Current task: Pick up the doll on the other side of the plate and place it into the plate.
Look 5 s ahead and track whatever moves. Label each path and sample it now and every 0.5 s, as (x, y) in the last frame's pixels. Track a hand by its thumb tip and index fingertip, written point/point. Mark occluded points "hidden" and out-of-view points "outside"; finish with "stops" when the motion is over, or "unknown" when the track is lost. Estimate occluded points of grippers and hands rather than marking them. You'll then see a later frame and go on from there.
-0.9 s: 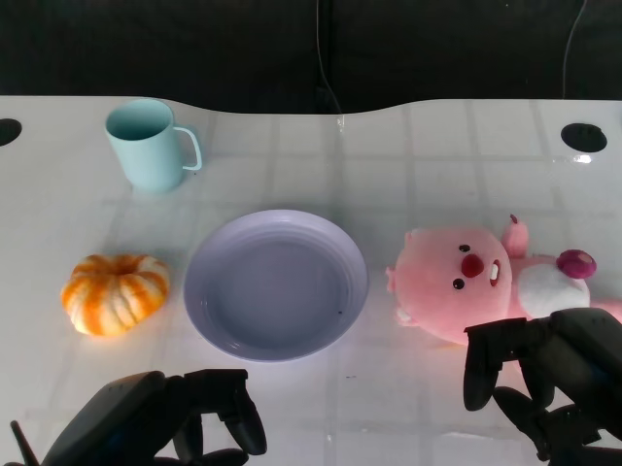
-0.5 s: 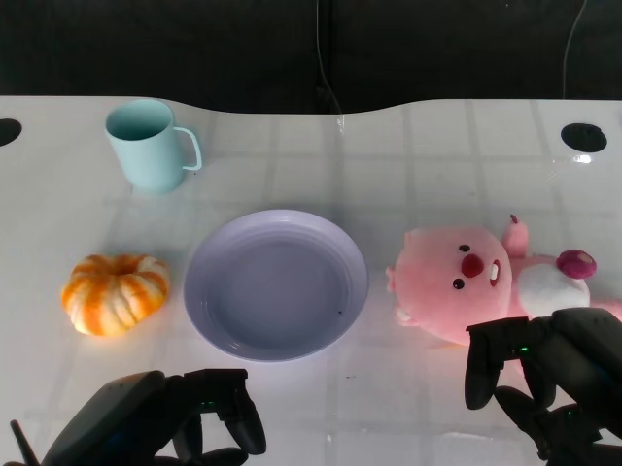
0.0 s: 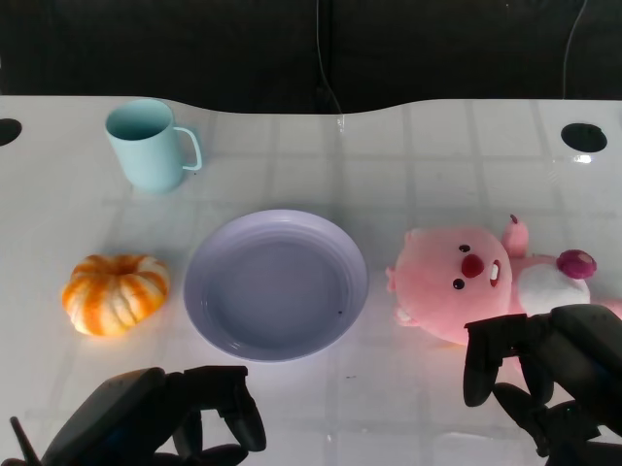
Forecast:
pink plush doll: (489, 287) (489, 287) (489, 287) (489, 287) (489, 287) (492, 281) (488, 266) (487, 257) (505, 201) (449, 187) (326, 214)
left robot hand: (244, 451)/(259, 447) (242, 451)/(256, 447) (247, 454)/(260, 448) (249, 456)/(262, 450) (249, 459)/(261, 454) (252, 461)/(264, 456) (256, 461)/(269, 457) (257, 460)/(270, 455) (253, 457)/(266, 453) (254, 458)/(267, 454) (263, 463)/(277, 461)
right robot hand: (495, 386)/(472, 403) (489, 374)/(458, 379) (508, 350)/(484, 267) (541, 336)/(518, 197) (549, 321)/(518, 224) (535, 300)/(513, 249) (532, 291)/(512, 240) (531, 285)/(513, 233) (544, 237)/(536, 180) (491, 214)/(470, 146) (370, 232)/(348, 168)

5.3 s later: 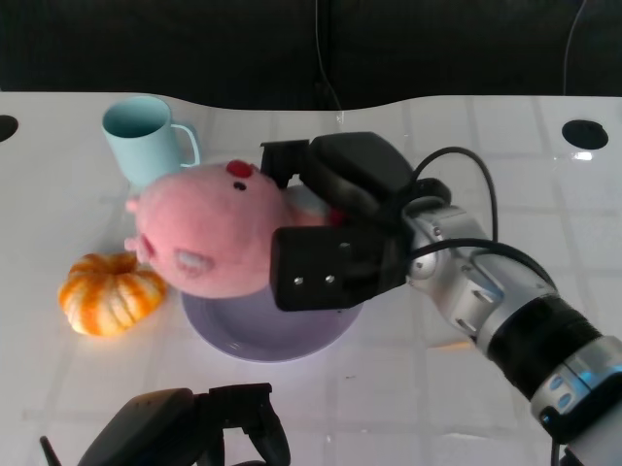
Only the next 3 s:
pink plush doll: (253, 230) (223, 260) (209, 275) stops
left robot hand: (269, 464)/(283, 464) (274, 464)/(289, 464) (275, 464)/(289, 464) (281, 464)/(294, 464) (275, 464)/(290, 464) (257, 464)/(270, 464) (251, 464)/(265, 464)
right robot hand: (297, 243)/(274, 182) (290, 269)/(245, 201) (301, 273)/(250, 167) (364, 305)/(315, 185) (454, 348)/(418, 314) (513, 393)/(480, 415) (510, 404)/(484, 421)

